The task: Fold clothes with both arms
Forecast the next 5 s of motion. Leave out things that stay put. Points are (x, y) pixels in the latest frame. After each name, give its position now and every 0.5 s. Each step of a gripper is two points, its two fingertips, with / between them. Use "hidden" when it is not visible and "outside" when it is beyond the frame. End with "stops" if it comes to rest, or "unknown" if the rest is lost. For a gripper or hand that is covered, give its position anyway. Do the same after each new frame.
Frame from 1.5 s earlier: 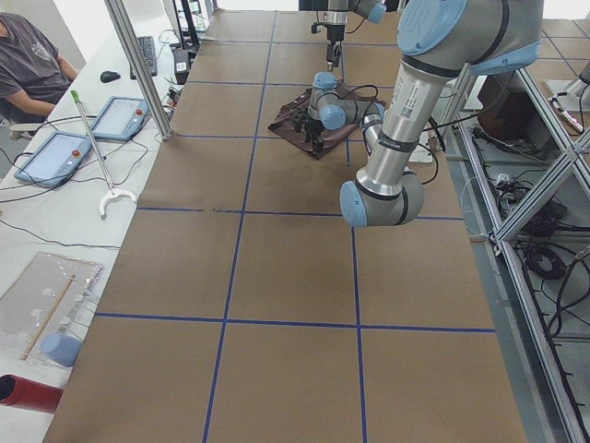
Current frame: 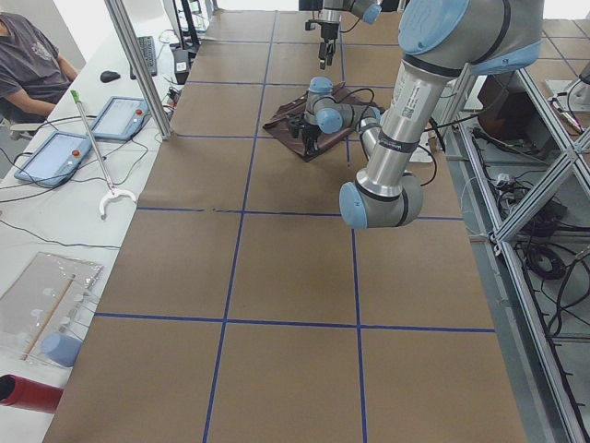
dark brown garment: (315, 122) (302, 126) (290, 131) (279, 134) stops
robot's left gripper: (304, 158)/(304, 158) (268, 163)/(268, 163) (237, 157)/(237, 157) (225, 154)/(225, 154) (220, 152)/(220, 152) (213, 155)/(215, 141) (224, 150)/(228, 136) (235, 143)/(239, 127) stops
robot's right gripper: (323, 71)/(329, 67) (322, 71)/(328, 68) (321, 72)/(327, 68) (319, 76)/(326, 71) (317, 77)/(323, 73) (312, 83)/(318, 78) (309, 99)/(314, 89) (318, 115)/(321, 102) (326, 124)/(327, 110) stops

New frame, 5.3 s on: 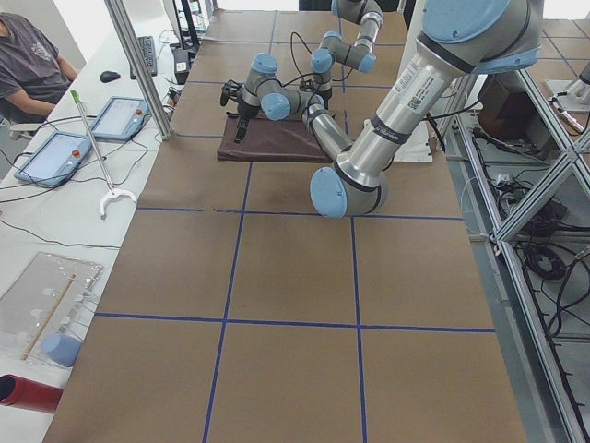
robot's left gripper: (236, 143)/(240, 127) (237, 142)/(240, 126) (237, 141)/(240, 126) (251, 147)/(253, 130) (304, 155)/(299, 137) (329, 160)/(322, 146) (332, 163)/(325, 151) (334, 165)/(327, 153) (335, 164)/(329, 154) (333, 157)/(332, 156) (333, 156)/(332, 156)
robot's right gripper: (327, 121)/(326, 106) (323, 113)/(322, 98) (320, 103)/(320, 88) (308, 98)/(308, 85) stops

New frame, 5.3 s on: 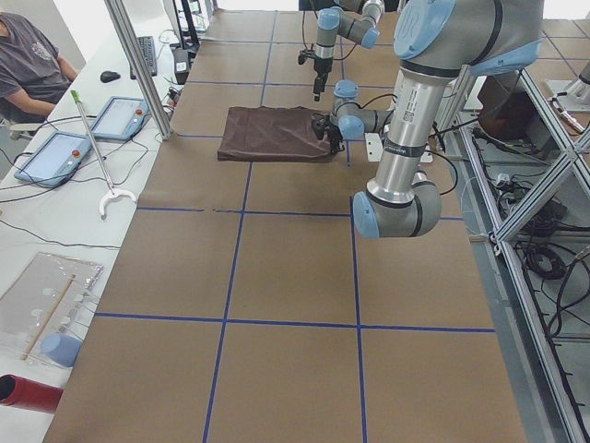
dark brown garment: (277, 135) (277, 135) (277, 135) (277, 135) (277, 135) (277, 135) (277, 135) (277, 135) (280, 134) (284, 133) (291, 134)
robot's left gripper: (332, 155)/(332, 154) (332, 154)/(331, 154) (332, 154)/(332, 153) (332, 154)/(331, 153) (332, 154)/(331, 153) (332, 154)/(331, 154) (332, 154)/(332, 153) (332, 154)/(332, 153) (332, 151)/(332, 151) (341, 145)/(341, 144) (354, 141)/(354, 140)
robot's right gripper: (317, 102)/(322, 93) (322, 109)/(328, 101) (321, 116)/(327, 107) (321, 118)/(327, 109) (321, 119)/(326, 110) (321, 119)/(325, 113) (321, 119)/(324, 114) (321, 117)/(322, 116) (321, 115)/(322, 115) (327, 108)/(327, 108) (333, 102)/(333, 102)

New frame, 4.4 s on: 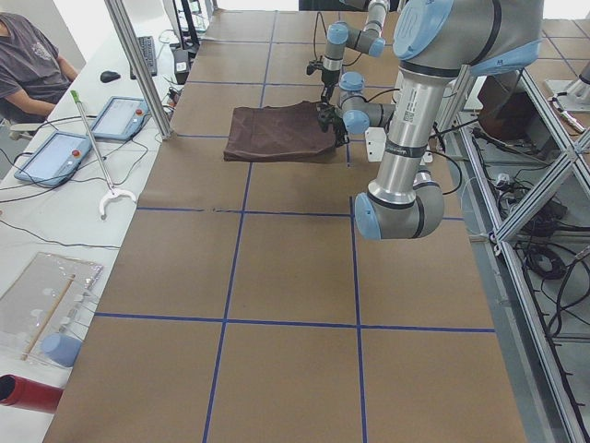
dark brown garment: (282, 133) (289, 133) (294, 134) (282, 135) (276, 134) (270, 134) stops
robot's left gripper: (336, 147)/(336, 146) (353, 142)/(352, 141) (346, 136)/(345, 136) (304, 135)/(304, 134) (273, 138)/(273, 137) (251, 148)/(251, 146) (222, 164)/(222, 150) (229, 164)/(232, 146) (209, 187)/(220, 169) (192, 254)/(212, 233) (210, 289)/(229, 265)
robot's right gripper: (325, 110)/(325, 110) (333, 103)/(333, 102) (325, 101)/(325, 100) (296, 98)/(296, 97) (272, 102)/(272, 102) (253, 107)/(255, 106) (233, 106)/(241, 99) (231, 89)/(240, 80) (246, 40)/(249, 33) (270, 11)/(270, 5) (279, 7)/outside

